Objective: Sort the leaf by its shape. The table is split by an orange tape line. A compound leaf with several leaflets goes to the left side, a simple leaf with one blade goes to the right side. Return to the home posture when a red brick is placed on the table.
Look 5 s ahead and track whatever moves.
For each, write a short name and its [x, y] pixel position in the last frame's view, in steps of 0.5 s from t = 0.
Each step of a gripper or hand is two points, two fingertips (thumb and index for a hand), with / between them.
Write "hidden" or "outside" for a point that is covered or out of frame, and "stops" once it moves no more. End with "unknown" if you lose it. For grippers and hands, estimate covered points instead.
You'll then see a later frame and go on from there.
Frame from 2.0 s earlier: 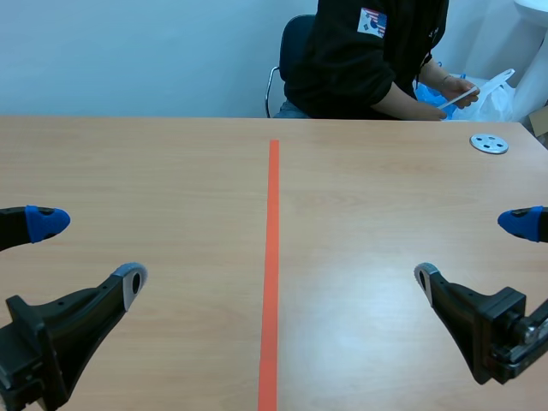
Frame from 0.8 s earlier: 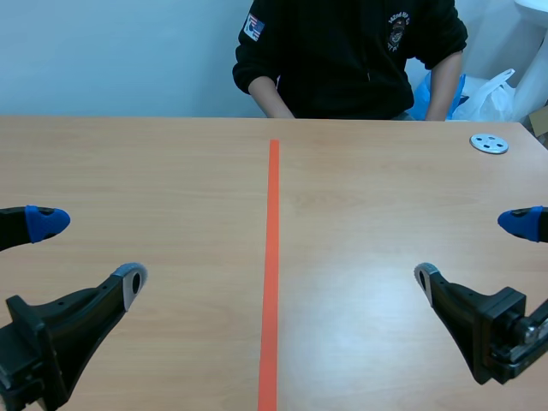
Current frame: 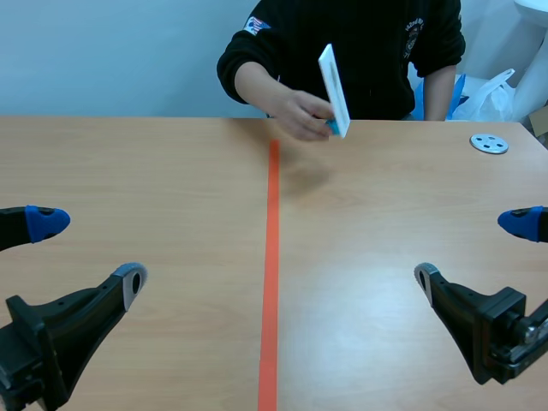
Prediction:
narrow white card with slender leaf: [334, 92] [284, 218] [267, 270] [267, 271] [267, 271] [267, 271] [267, 271] [267, 271] [267, 271] [271, 278] [237, 186]
hand on the left: [335, 112]/[332, 131] [302, 229]/[268, 244] [305, 274]/[225, 284] [307, 142]/[279, 154] [303, 122]/[290, 133] [304, 120]/[293, 132] [305, 121]/[294, 132] [305, 121]/[295, 132] [305, 121]/[295, 132] [301, 119]/[293, 132] [301, 118]/[292, 132]
hand on the right: outside outside outside outside [479, 120]/[489, 122] [446, 121]/[453, 122] [433, 124]/[441, 127] [423, 122]/[432, 124] [454, 115]/[462, 116] [492, 114]/[508, 119] [488, 122]/[500, 122]
robot's left gripper: [54, 210]/[123, 250] [54, 210]/[123, 250] [54, 210]/[123, 250] [69, 231]/[133, 282] [103, 252]/[156, 299] [176, 252]/[218, 305] [241, 251]/[279, 301] [272, 250]/[300, 287] [277, 255]/[290, 273] [282, 263]/[283, 264] [254, 177]/[255, 177]

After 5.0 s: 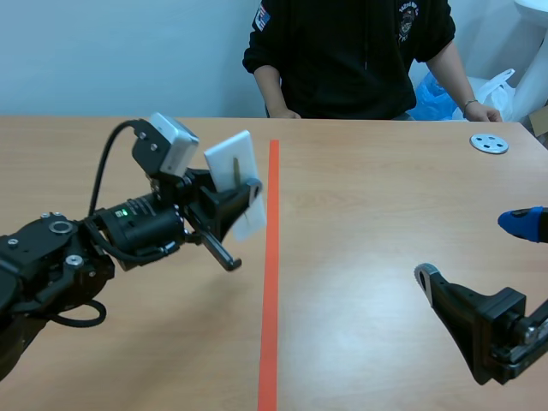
narrow white card with slender leaf: [237, 186] [137, 150] [102, 169] [85, 181] [88, 184] stops
hand on the left: [301, 118]/[292, 132] [301, 118]/[292, 132] [301, 119]/[293, 132] [301, 119]/[293, 132] [301, 119]/[293, 132] [301, 119]/[293, 132] outside outside outside outside [303, 164]/[293, 185]
hand on the right: [488, 122]/[500, 122] [475, 121]/[489, 122] outside outside outside outside outside outside [381, 121]/[385, 129] [377, 120]/[381, 128] outside
robot's left gripper: [254, 177]/[255, 177] [119, 130]/[119, 130] [98, 157]/[99, 157] [81, 174]/[81, 174] [72, 178]/[89, 175] [43, 153]/[91, 147] [31, 90]/[100, 96] [95, 180]/[163, 215] [98, 222]/[171, 260] stops

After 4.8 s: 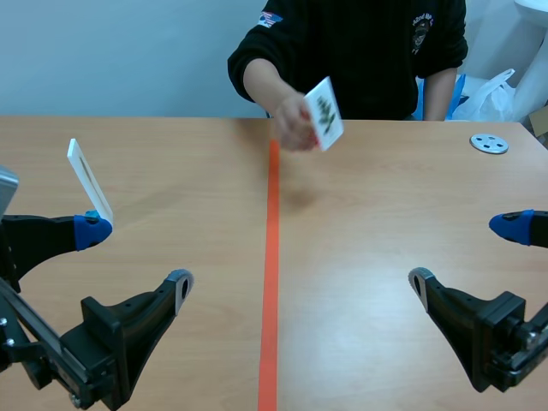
small square card with lobed green leaf: [324, 114] [279, 249] [271, 277] [271, 277] [271, 277] [271, 277] [271, 277] [271, 277] [267, 278] [263, 279] [341, 238]
hand on the left: [310, 113]/[315, 140] [294, 241]/[259, 253] [318, 214]/[260, 209] [295, 135]/[277, 143] outside outside outside outside outside outside outside
robot's right gripper: [420, 275]/[493, 227] [420, 275]/[493, 227] [420, 275]/[493, 228] [422, 247]/[494, 202] [365, 288]/[420, 242] [308, 304]/[352, 249] [250, 311]/[293, 256] [257, 299]/[285, 262] [259, 283]/[270, 269] [263, 277]/[265, 274] [311, 198]/[314, 196]

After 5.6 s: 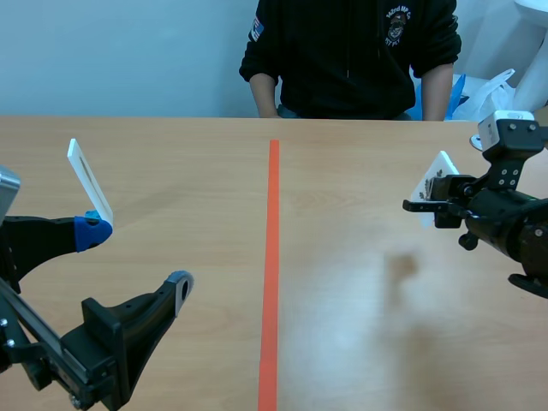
small square card with lobed green leaf: [435, 189] [441, 199] [446, 208] [452, 218] stops
large white card with branching leaf: hidden hidden hidden hidden hidden hidden hidden hidden [355, 123] [317, 128] [285, 158]
hand on the left: outside outside outside outside outside outside outside outside [339, 116]/[341, 123] [311, 141]/[304, 155] [294, 183]/[263, 199]
hand on the right: outside outside outside outside [439, 126]/[450, 127] [465, 123]/[475, 123] [435, 122]/[442, 126] [387, 122]/[390, 131] [387, 122]/[390, 131] outside outside
robot's right gripper: [435, 182]/[439, 182] [449, 185]/[452, 185] [447, 208]/[464, 209] [439, 152]/[500, 154] [427, 201]/[497, 187] [420, 252]/[496, 228] [420, 258]/[496, 234] stops

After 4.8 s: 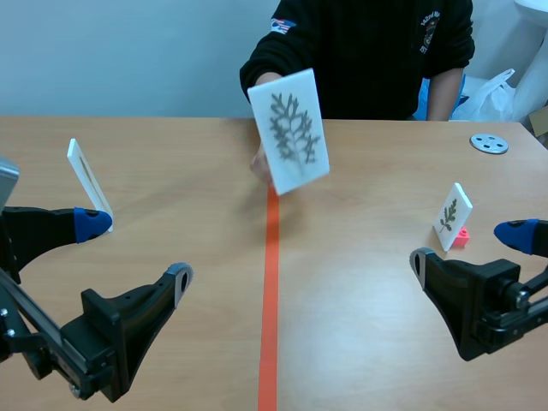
large white card with branching leaf: [289, 132] [279, 198] [269, 264] [269, 264] [269, 264] [269, 264] [269, 264] [268, 264] [282, 244] [307, 210] [332, 176]
hand on the left: [289, 159]/[276, 179] [301, 217]/[243, 228] [312, 276]/[211, 277] [314, 168]/[273, 177] [296, 120]/[289, 132] outside [288, 119]/[281, 131] [295, 118]/[287, 129] [299, 118]/[290, 128] stops
hand on the right: outside outside outside outside outside outside [433, 122]/[448, 124] [420, 121]/[428, 122] outside outside outside
robot's right gripper: [420, 257]/[496, 233] [420, 257]/[496, 233] [420, 257]/[496, 234] [415, 249]/[490, 219] [349, 266]/[405, 222] [272, 289]/[316, 237] [233, 307]/[267, 259] [251, 298]/[274, 265] [258, 277]/[266, 266] [264, 269]/[266, 265] [308, 185]/[311, 182]

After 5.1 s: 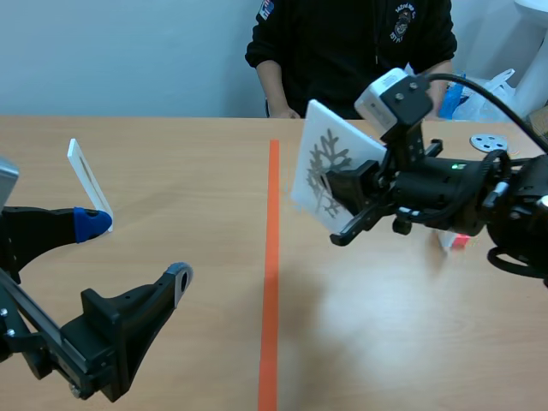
large white card with branching leaf: [337, 170] [445, 198] [483, 233] [486, 250] [495, 244] [493, 247] stops
hand on the left: [301, 118]/[291, 131] [301, 118]/[292, 131] [301, 118]/[292, 131] [301, 118]/[292, 131] [301, 118]/[292, 131] [301, 118]/[292, 131] [301, 118]/[292, 131] [301, 118]/[292, 131] [302, 118]/[293, 131] [320, 119]/[315, 131] [334, 120]/[332, 130]
robot's right gripper: [326, 176]/[329, 174] [437, 207]/[441, 205] [470, 230]/[474, 229] [473, 233]/[477, 233] [483, 242]/[488, 242] [481, 240]/[491, 240] [494, 202]/outside [498, 127]/outside [462, 178]/[545, 154] [386, 220]/[460, 197] [387, 229]/[462, 205]

